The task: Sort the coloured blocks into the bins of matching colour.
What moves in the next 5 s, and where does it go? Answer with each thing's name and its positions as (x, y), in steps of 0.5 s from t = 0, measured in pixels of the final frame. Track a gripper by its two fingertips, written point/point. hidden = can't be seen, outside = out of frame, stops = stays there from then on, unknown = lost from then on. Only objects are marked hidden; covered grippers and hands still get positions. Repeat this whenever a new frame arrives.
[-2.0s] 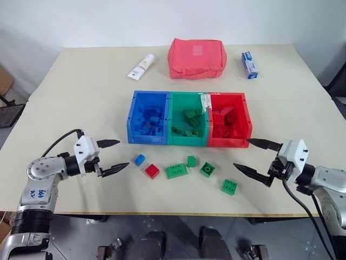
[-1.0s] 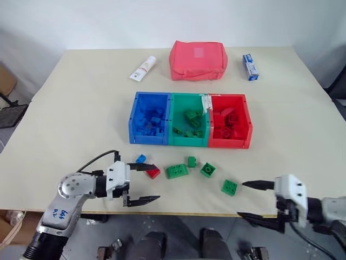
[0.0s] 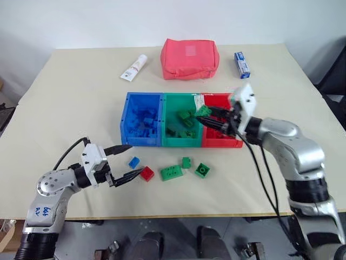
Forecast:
green six-stud block: (203, 112) (186, 110) (176, 112) (175, 112) (169, 112) (171, 111) (166, 113) (168, 112) (165, 112) (164, 112) (162, 112)
green square block: (202, 171) (201, 170) (201, 170) (205, 170) (195, 107) (178, 124) (174, 125) (176, 124) (174, 123) (171, 123) (169, 124)
small green block: (187, 162) (186, 162) (185, 162) (188, 163) (184, 162) (185, 162) (182, 162) (183, 162) (182, 158) (183, 120) (182, 112)
long green block: (171, 173) (170, 173) (170, 172) (173, 173) (169, 173) (171, 173) (167, 173) (168, 172) (165, 171) stops
red square block: (146, 174) (146, 173) (146, 173) (149, 173) (145, 174) (146, 174) (142, 174) (144, 174) (142, 174) stops
small blue block: (134, 162) (133, 162) (133, 162) (136, 162) (131, 163) (133, 162) (129, 164) (131, 164) (129, 164) (127, 164) (126, 165)
left gripper: (133, 146)/(143, 169) (136, 150)/(143, 175) (144, 152)/(148, 178) (146, 158)/(149, 184) (133, 146)/(143, 170) (127, 146)/(138, 168) (138, 153)/(141, 180) (135, 157)/(140, 183) (134, 155)/(140, 182) (129, 147)/(140, 171) (113, 149)/(123, 172)
right gripper: (207, 107)/(196, 118) (206, 124)/(197, 138) (216, 147)/(208, 167) (208, 160)/(201, 176) (198, 103)/(188, 114) (204, 109)/(192, 129) (234, 154)/(227, 179) (181, 153)/(176, 175) (183, 152)/(180, 164) (187, 106)/(177, 123) (218, 135)/(214, 162)

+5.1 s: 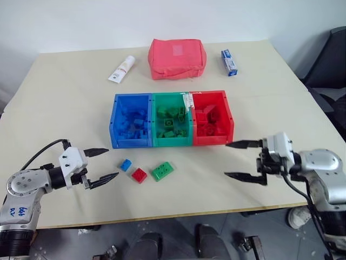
green six-stud block: (162, 112) (168, 112) (171, 112) hidden (167, 113) (167, 112) (169, 112) (171, 112) (173, 112) hidden (167, 112)
green square block: (169, 124) (174, 123) (178, 124) (178, 124) (174, 125) (174, 125) (175, 125) (177, 125) (179, 125) hidden (173, 125)
small green block: (182, 112) (188, 112) (191, 112) (192, 113) (187, 112) (187, 113) (188, 113) (190, 113) (192, 113) hidden (186, 112)
long green block: (162, 171) (167, 170) (173, 155) (186, 107) (177, 114) (177, 114) (178, 114) (180, 114) (183, 114) hidden (177, 114)
red square block: (139, 175) (143, 174) hidden (147, 173) (143, 174) (143, 174) (144, 174) (153, 167) (189, 132) (220, 119) (220, 123)
small blue block: (125, 165) hidden hidden (134, 162) (130, 163) (130, 163) (131, 163) (133, 162) (135, 161) hidden (130, 163)
left gripper: (109, 150)/(119, 173) (154, 156)/(162, 177) (167, 152)/(174, 162) (179, 105)/(189, 117) (155, 115)/(168, 139) (107, 151)/(114, 176) (140, 164)/(140, 191) (156, 160)/(156, 179) (188, 124)/(195, 138) (208, 106)/(221, 121) (156, 124)/(165, 148)
right gripper: (225, 145)/(224, 173) (226, 153)/(225, 182) (232, 150)/(226, 180) (256, 124)/(237, 146) (249, 128)/(233, 151) (215, 146)/(212, 176) (218, 155)/(216, 184) (229, 154)/(223, 183) (261, 141)/(241, 162) (274, 139)/(250, 156) (235, 136)/(221, 162)

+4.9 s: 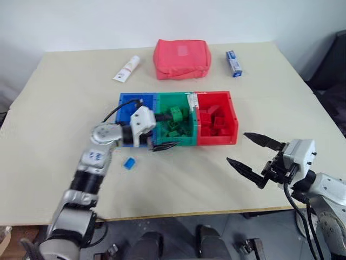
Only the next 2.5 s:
small blue block: (129, 163) (131, 163) (131, 163) (131, 162) (141, 127) (139, 121)
left gripper: (173, 116)/(180, 142) (97, 151)/(112, 171) (118, 154)/(132, 170) (129, 157)/(136, 165) (139, 124)/(147, 129) (135, 112)/(152, 125)
right gripper: (243, 134)/(227, 158) (203, 145)/(203, 176) (209, 149)/(208, 178) (211, 150)/(208, 179) (224, 133)/(214, 158) (231, 131)/(217, 155)

